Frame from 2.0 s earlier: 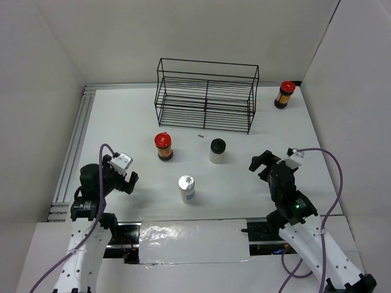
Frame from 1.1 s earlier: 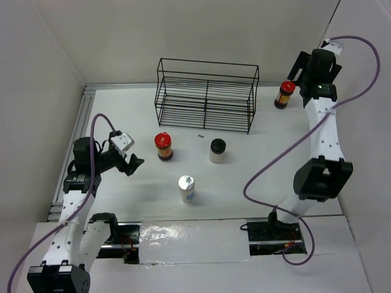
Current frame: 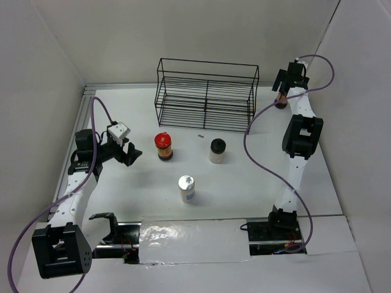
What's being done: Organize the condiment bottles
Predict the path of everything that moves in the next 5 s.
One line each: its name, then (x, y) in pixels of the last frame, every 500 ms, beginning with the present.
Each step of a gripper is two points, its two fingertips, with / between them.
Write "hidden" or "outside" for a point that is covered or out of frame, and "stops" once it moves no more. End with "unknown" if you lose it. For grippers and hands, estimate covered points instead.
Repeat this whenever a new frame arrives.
red-lidded dark sauce jar: (284, 95) (284, 95) hidden (243, 81) (238, 91) stops
white shaker with blue label: (187, 189) (187, 189) (187, 189) (187, 189) (187, 189) (187, 189) (187, 189) (187, 189) (187, 189) (186, 184) (177, 129)
robot's left gripper: (129, 140)/(142, 151) (128, 138)/(141, 150) (126, 136)/(140, 149) (127, 137)/(141, 150) (127, 138)/(141, 151) (128, 140)/(142, 153) (128, 140)/(141, 153) (122, 142)/(138, 154) (122, 148)/(138, 160) (122, 153)/(138, 164) (122, 154)/(138, 166)
robot's right gripper: (277, 89)/(294, 94) (278, 91)/(292, 94) (276, 50)/(296, 53) (237, 70)/(255, 68) (229, 86)/(245, 84) (231, 85)/(252, 83) (254, 70)/(254, 70) (185, 164)/(194, 144) (183, 191)/(191, 171) (183, 191)/(189, 178) (167, 152)/(176, 136)

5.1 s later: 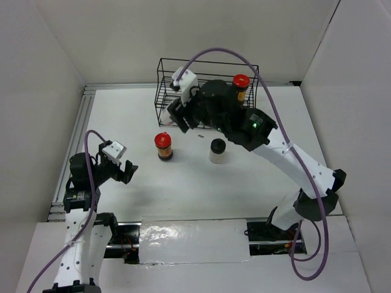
white shaker with blue label: (175, 113) hidden hidden hidden (194, 87) stops
red-lidded dark sauce jar: (164, 146) (164, 146) (164, 146) (164, 146) (164, 146) (164, 146) (164, 146) (165, 146) (166, 146) (173, 139) (197, 117)
robot's left gripper: (122, 154)/(137, 166) (121, 155)/(137, 166) (121, 155)/(137, 166) (121, 155)/(137, 166) (121, 155)/(137, 166) (121, 156)/(138, 167) (138, 140)/(149, 157) (156, 137)/(164, 152) (160, 135)/(169, 150) (165, 136)/(172, 148) (190, 109)/(197, 122)
robot's right gripper: (170, 117)/(182, 102) (159, 91)/(171, 80) (171, 81)/(184, 73) (187, 86)/(201, 80) (188, 87)/(203, 82) (185, 84)/(205, 78) (200, 85)/(223, 77) (221, 89)/(248, 83) (230, 93)/(257, 88) (232, 94)/(258, 90) (235, 95)/(262, 92)

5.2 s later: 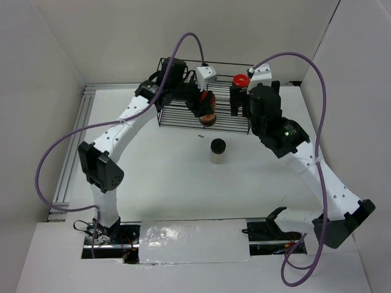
red-lidded dark sauce jar: (207, 108) (216, 102) (220, 92) (221, 89) (220, 92) (218, 92) (220, 93) (221, 92) stops
robot's left gripper: (205, 98)/(213, 111) (212, 91)/(222, 103) (216, 75)/(227, 87) (216, 81)/(227, 92) (216, 82)/(227, 93) (215, 77)/(228, 91) (221, 79)/(232, 94) (221, 73)/(232, 90) (218, 72)/(230, 88) (222, 73)/(229, 90) (211, 142)/(214, 160)
robot's right gripper: (237, 99)/(264, 96) (249, 108)/(275, 109) (242, 116)/(267, 116) (243, 118)/(267, 118) (244, 118)/(269, 118) (244, 119)/(268, 118) (243, 119)/(267, 118) (245, 120)/(269, 120) stops

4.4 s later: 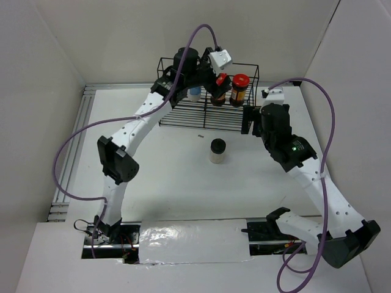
black-capped white bottle: (218, 151) (218, 151) (218, 151) (217, 151) (212, 148) (184, 114) (165, 84) (169, 83) stops
robot's left gripper: (221, 68)/(232, 87) (213, 130)/(216, 150) (214, 139)/(219, 156) (215, 140)/(222, 155) (213, 143)/(219, 154) (167, 94)/(179, 105) (161, 74)/(173, 82) (163, 75)/(175, 82) (162, 78)/(178, 87) (160, 70)/(177, 79) (98, 71)/(121, 78)
robot's right gripper: (246, 120)/(270, 120) (246, 121)/(271, 120) (247, 122)/(272, 122) (248, 122)/(272, 121) (249, 122)/(274, 121) (251, 123)/(275, 123) (251, 123)/(275, 123) (252, 124)/(276, 124) (252, 124)/(276, 124) (249, 128)/(272, 128) (262, 141)/(283, 148)

